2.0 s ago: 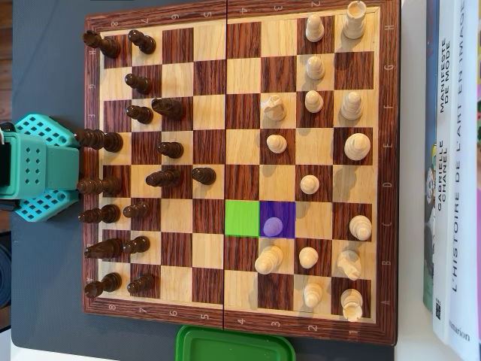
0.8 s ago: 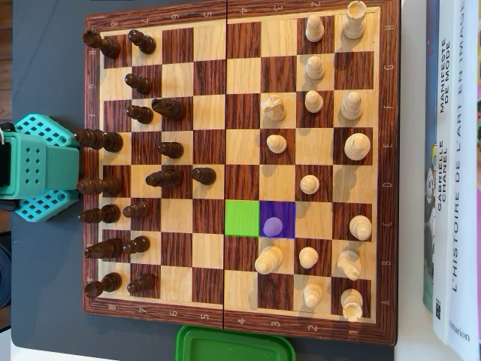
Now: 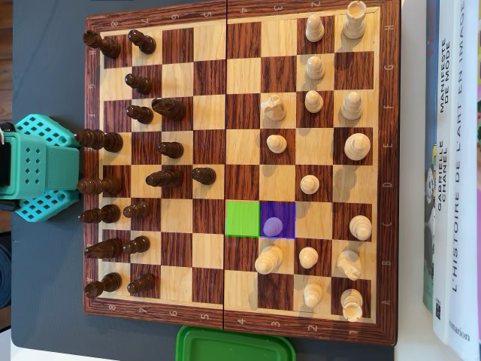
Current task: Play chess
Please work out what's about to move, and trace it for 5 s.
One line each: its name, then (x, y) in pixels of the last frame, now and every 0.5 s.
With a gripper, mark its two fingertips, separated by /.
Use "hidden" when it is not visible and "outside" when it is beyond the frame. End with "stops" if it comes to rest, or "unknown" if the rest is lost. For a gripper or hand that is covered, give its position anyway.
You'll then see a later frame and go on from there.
gripper: outside outside outside outside (92, 152)/(85, 181) (185, 187)/(184, 208) (208, 207)/(208, 225) (231, 211)/(232, 229) (252, 214)/(252, 220) (267, 216)/(267, 225) (270, 216)/(271, 228)

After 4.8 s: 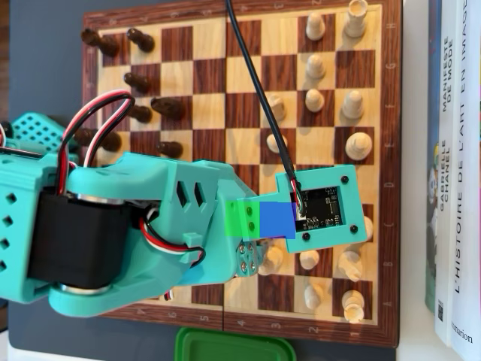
gripper: (266, 216)/(267, 228) (272, 218)/(273, 230) (272, 220)/(273, 231) (270, 219)/(271, 230) (270, 217)/(271, 229) (273, 215)/(274, 226) (280, 216)/(281, 228) (279, 216)/(279, 219) (279, 216)/(279, 219) (276, 217)/(276, 217) (251, 204)/(251, 205)

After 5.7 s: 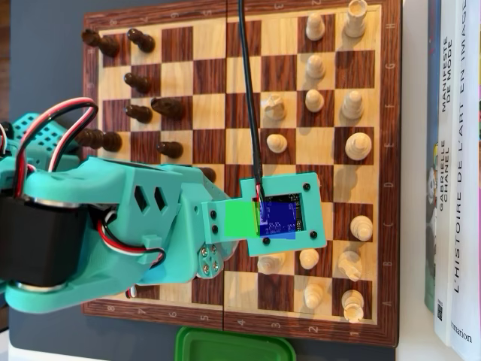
gripper: (239, 219)/(239, 220) (239, 218)/(239, 219) (245, 220)/(245, 220) (244, 218)/(244, 219) (245, 219)/(245, 220) (245, 219)/(245, 220) (243, 218)/(244, 226) (243, 217)/(244, 226) (234, 218)/(234, 226) (229, 221)/(230, 230) (215, 226)/(215, 237)

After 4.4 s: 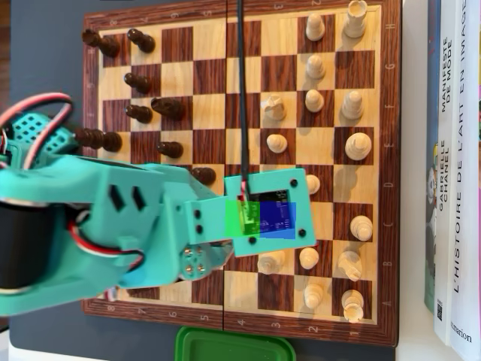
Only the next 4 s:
gripper: (232, 221)/(232, 230) (215, 226)/(215, 237) (221, 198)/(219, 211) (124, 149)/(121, 169) outside outside outside stops

